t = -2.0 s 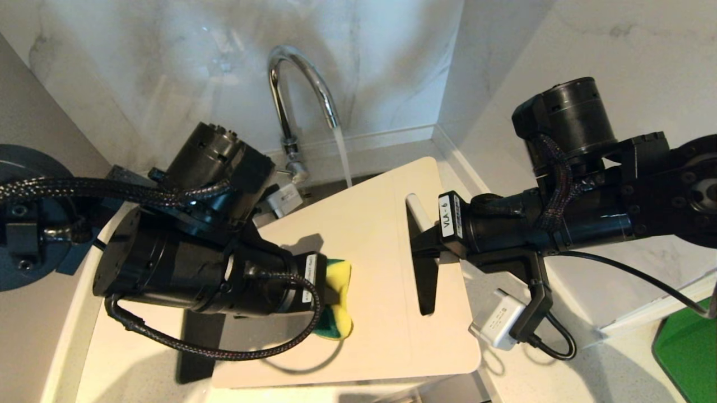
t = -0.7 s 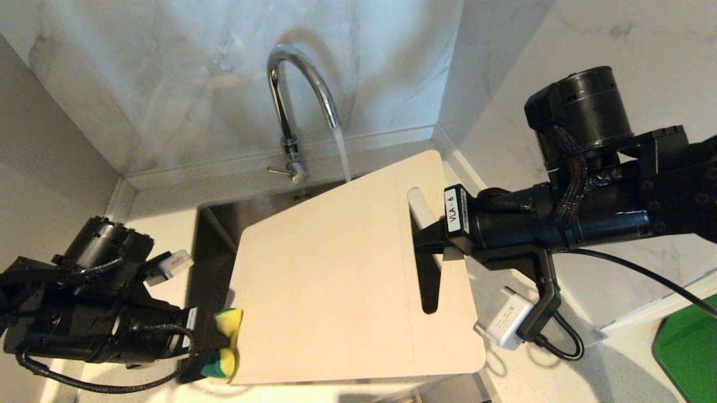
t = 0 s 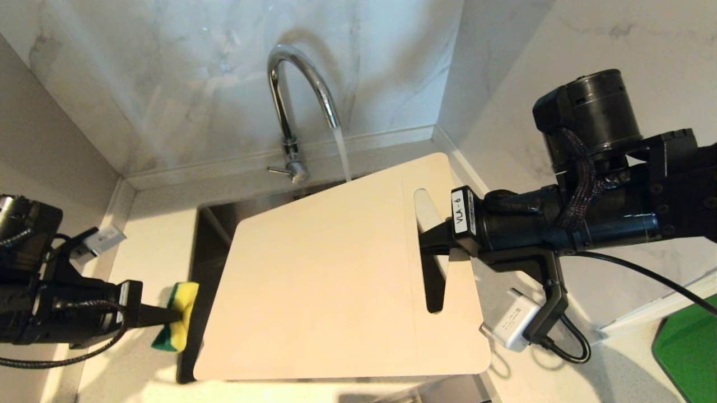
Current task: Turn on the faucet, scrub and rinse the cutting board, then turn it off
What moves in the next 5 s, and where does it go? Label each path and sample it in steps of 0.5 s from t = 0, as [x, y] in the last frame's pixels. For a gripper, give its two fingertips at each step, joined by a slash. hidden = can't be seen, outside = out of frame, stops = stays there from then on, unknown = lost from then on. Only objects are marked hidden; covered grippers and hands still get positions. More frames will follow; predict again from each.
beige cutting board: [350, 283] [346, 286] [359, 274] [358, 259] [355, 246] [353, 239] stops
yellow and green sponge: [176, 317] [172, 244] [188, 223] [196, 219] [202, 218] [206, 221] [208, 224] [210, 223] [211, 221] stops
left gripper: [181, 315]/[179, 319] [179, 243]/[177, 247] [195, 221]/[193, 226] [202, 216]/[200, 221] [208, 216]/[206, 220] [212, 219]/[209, 223] [214, 221]/[212, 226] [216, 221]/[213, 225] [217, 219]/[214, 223] stops
right gripper: [417, 240]/[417, 247] [408, 244]/[408, 252] [412, 240]/[412, 247] [409, 228]/[409, 234] [405, 214]/[405, 221] [402, 207]/[402, 214] [401, 208]/[401, 215] [400, 206]/[400, 213] [398, 203]/[398, 210] [399, 206]/[399, 213] [406, 202]/[406, 209]

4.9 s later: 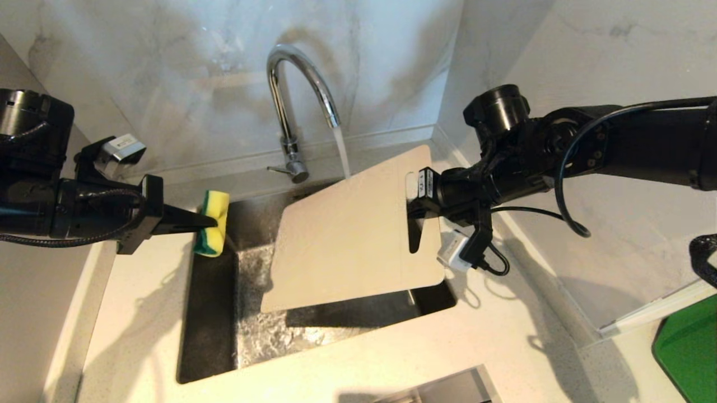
beige cutting board: [357, 238] [351, 228] [320, 237] [285, 265] [280, 289] [284, 291] [294, 290] [296, 287] [294, 284] [284, 281] [279, 282]
yellow and green sponge: [212, 223] [227, 225] [236, 217] [256, 209] [275, 196] [279, 212] [251, 233] [217, 250] [194, 253] [200, 216] [233, 210]
left gripper: [217, 221]/[215, 225] [233, 223]/[230, 228] [242, 216]/[240, 221] [262, 207]/[260, 212] [281, 194]/[278, 199] [285, 209]/[282, 214] [257, 229]/[254, 234] [223, 246]/[221, 251] [200, 249]/[198, 254] [206, 212]/[204, 217] [240, 207]/[237, 213]
right gripper: [406, 207]/[406, 214] [406, 191]/[406, 198] [381, 194]/[381, 201] [351, 216]/[351, 224] [344, 237]/[344, 245] [344, 238]/[344, 246] [347, 236]/[347, 244] [348, 235]/[348, 243] stops

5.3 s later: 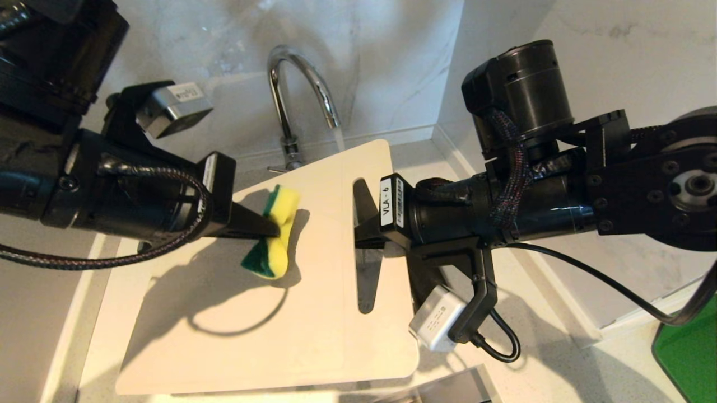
beige cutting board: [280, 284] [303, 284] [307, 274] [301, 274] [295, 274] [293, 273] [298, 271] [302, 265] [309, 256] [333, 252] [328, 253]
yellow and green sponge: [272, 232] [269, 296] [216, 313] [182, 283] [147, 253] [135, 233] [168, 234] [214, 270] [266, 335] [258, 341] [218, 340]
left gripper: [280, 228]/[277, 235] [276, 293]/[273, 299] [223, 310]/[221, 316] [189, 281]/[187, 286] [155, 251]/[153, 256] [143, 232]/[141, 237] [177, 232]/[174, 239] [222, 266]/[219, 273] [272, 330]/[269, 337] [267, 337]/[265, 344] [226, 335]/[224, 342]
right gripper: [353, 234]/[353, 243] [356, 237]/[356, 246] [354, 234]/[354, 243] [357, 233]/[357, 242] [360, 232]/[360, 241] [363, 232]/[363, 240] [368, 231]/[368, 239] [374, 227]/[374, 235] [381, 219]/[381, 228] [390, 214]/[390, 223] [393, 216]/[393, 226]

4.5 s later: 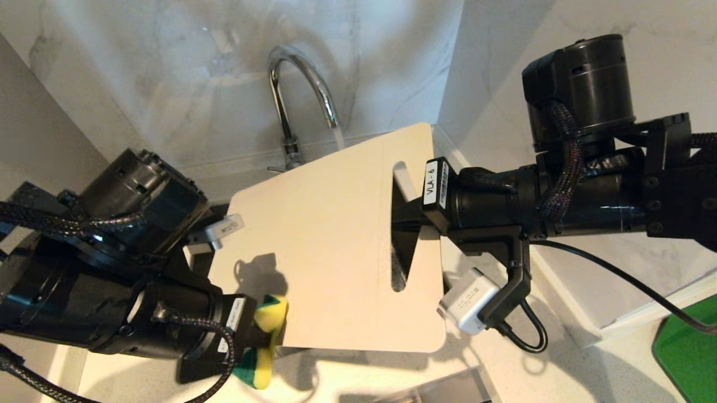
beige cutting board: [334, 252] [329, 253] [323, 254] [321, 255] [325, 255] [327, 252] [328, 253] [331, 257] [333, 259] [333, 261] [333, 267]
yellow and green sponge: [261, 341] [221, 340] [181, 338] [143, 332] [106, 333] [96, 355] [104, 350] [115, 338] [128, 335] [136, 338] [137, 338]
left gripper: [270, 337]/[268, 344] [229, 335]/[227, 342] [188, 334]/[186, 340] [150, 329]/[148, 334] [113, 330]/[111, 336] [103, 352]/[101, 357] [111, 346]/[108, 351] [122, 332]/[120, 338] [132, 324]/[127, 333] [131, 313]/[125, 324] [113, 289]/[109, 295]
right gripper: [390, 214]/[390, 223] [393, 216]/[393, 226] [396, 219]/[396, 228] [401, 221]/[401, 231] [410, 221]/[410, 232] [419, 211]/[419, 224] [423, 210]/[423, 224] [423, 213]/[423, 227] [424, 215]/[424, 228] [425, 217]/[425, 230] [425, 221]/[425, 235]

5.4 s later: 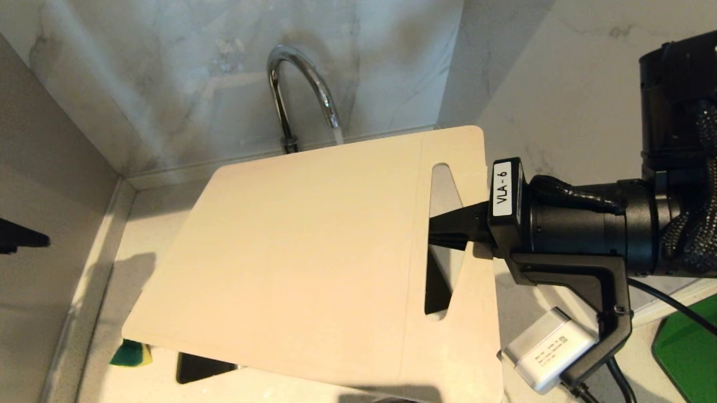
beige cutting board: [334, 270] [342, 272] [361, 282] [357, 285] [358, 281] [368, 275] [387, 269] [451, 247] [498, 225] [538, 206] [547, 192]
right gripper: [426, 225]/[426, 238] [432, 226]/[432, 240] [447, 245]/[447, 257] [448, 248]/[448, 261] [454, 246]/[454, 259] [463, 241]/[463, 255] [479, 234]/[479, 248] [530, 222]/[530, 238] [582, 213]/[578, 229] [625, 205]/[618, 222] [632, 203]/[624, 219]

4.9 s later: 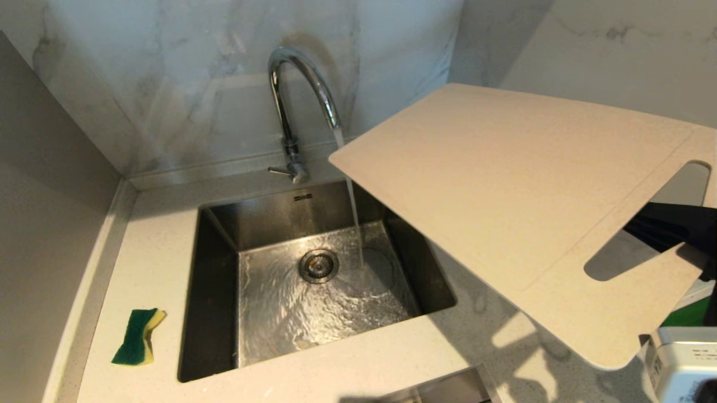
beige cutting board: [547, 201] [549, 165] [547, 153] [544, 142] [543, 142] [530, 137] [527, 166] [521, 215] [508, 227] [500, 247] [494, 271]
right gripper: [631, 207]/[623, 224] [636, 191]/[628, 206] [622, 188]/[618, 202] [607, 186]/[606, 199] [594, 188]/[595, 202] [571, 182]/[572, 194] [550, 212]/[552, 224] [538, 256]/[541, 267] [519, 266]/[521, 276] [511, 285]/[513, 294] [509, 308]/[510, 317]

